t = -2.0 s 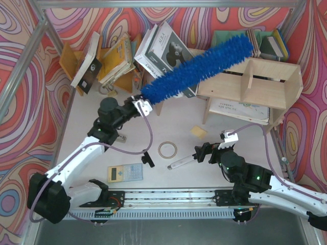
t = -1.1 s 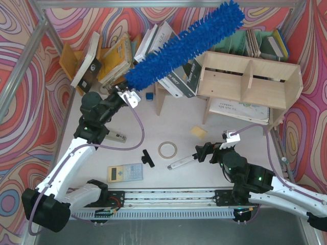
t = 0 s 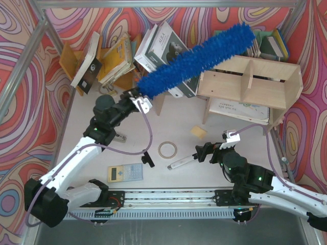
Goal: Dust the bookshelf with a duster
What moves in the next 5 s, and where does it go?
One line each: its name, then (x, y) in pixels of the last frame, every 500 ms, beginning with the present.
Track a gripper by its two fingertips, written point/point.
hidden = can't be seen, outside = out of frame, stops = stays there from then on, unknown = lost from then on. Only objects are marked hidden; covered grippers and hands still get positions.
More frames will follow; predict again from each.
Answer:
blue fluffy duster: (185, 68) (187, 72) (199, 91) (188, 60) (167, 42) (150, 27) (153, 25) (139, 15) (109, 17) (140, 37) (164, 61)
robot's left gripper: (142, 86)/(145, 91) (146, 90)/(149, 95) (159, 107)/(161, 112) (128, 72)/(133, 78) (109, 52)/(114, 57) (113, 52)/(117, 58) (116, 50)/(120, 55) (109, 45)/(113, 49) (92, 44)/(98, 47) (114, 76)/(120, 80) (138, 110)/(144, 113)

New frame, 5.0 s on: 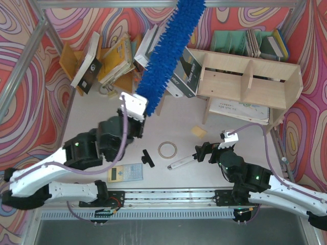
blue fluffy duster: (166, 62) (196, 74) (197, 81) (195, 85) (203, 84) (207, 80) (205, 78) (217, 87) (230, 93) (233, 88) (230, 88)
robot's left gripper: (140, 111)/(146, 114) (173, 125)/(179, 127) (181, 121)/(187, 122) (182, 123)/(188, 125) (191, 126)/(197, 128) (187, 118)/(194, 120) (184, 114)/(190, 116) (193, 122)/(199, 125) (204, 129)/(209, 133) (199, 122)/(205, 126) (196, 116)/(202, 120)

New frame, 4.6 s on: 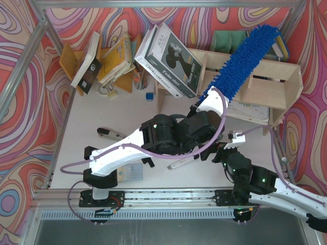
blue fluffy duster: (227, 83) (231, 89) (241, 97) (256, 100) (260, 92) (258, 96) (258, 100) (250, 84) (226, 94) (207, 109) (202, 115)
robot's left gripper: (197, 119)/(203, 123) (197, 118)/(203, 122) (205, 124)/(210, 128) (214, 123)/(218, 129) (214, 113)/(218, 119) (215, 117)/(219, 123) (213, 125)/(216, 131) (208, 120)/(213, 125) (194, 134)/(201, 137) (189, 149)/(195, 151) (188, 153)/(194, 154)

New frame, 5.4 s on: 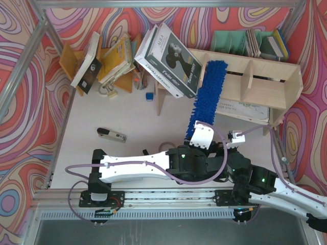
blue fluffy duster: (203, 114) (202, 112) (206, 117) (212, 121) (200, 112) (215, 114) (203, 113) (204, 113) (213, 109) (208, 100) (206, 109)
robot's left gripper: (191, 150)/(197, 152) (189, 149)/(195, 151) (189, 156)/(195, 158) (193, 154)/(198, 157) (181, 146)/(187, 149) (195, 148)/(200, 151) (178, 147)/(184, 149) (190, 144)/(195, 147) (194, 143)/(199, 146) (185, 138)/(191, 141) (187, 151)/(193, 153)
robot's right gripper: (200, 144)/(217, 143) (200, 144)/(217, 143) (200, 144)/(217, 143) (201, 145)/(218, 144) (211, 143)/(228, 147) (214, 141)/(231, 145) (212, 142)/(229, 144) stops

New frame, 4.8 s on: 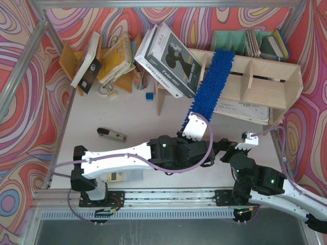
blue fluffy duster: (204, 104) (208, 118) (213, 110) (224, 99) (232, 118) (235, 118) (235, 121) (237, 119) stops
robot's left gripper: (184, 145)/(190, 147) (188, 154)/(194, 157) (186, 146)/(191, 150) (193, 138)/(199, 142) (207, 150)/(212, 155) (205, 151)/(211, 155) (208, 151)/(214, 155) (210, 152)/(215, 156) (213, 148)/(219, 151) (217, 151)/(222, 154) (220, 150)/(225, 154)
robot's right gripper: (211, 142)/(228, 144) (211, 142)/(228, 144) (211, 142)/(227, 145) (207, 146)/(223, 149) stops

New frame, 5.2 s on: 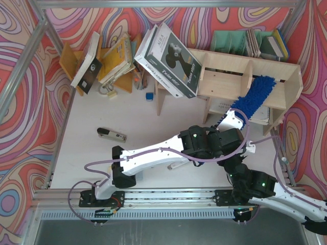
blue fluffy duster: (237, 116) (240, 117) (243, 118) (247, 118) (254, 115) (253, 115) (249, 115) (248, 116) (242, 118) (236, 121) (249, 121)
robot's left gripper: (211, 145)/(217, 148) (214, 143)/(220, 146) (221, 150)/(226, 154) (213, 146)/(219, 149) (222, 148)/(228, 153) (224, 139)/(229, 143) (222, 144)/(227, 148) (224, 140)/(229, 144) (217, 148)/(222, 151) (214, 150)/(220, 154) (224, 153)/(229, 156)
robot's right gripper: (210, 145)/(225, 150) (226, 142)/(239, 151) (229, 143)/(241, 154) stops

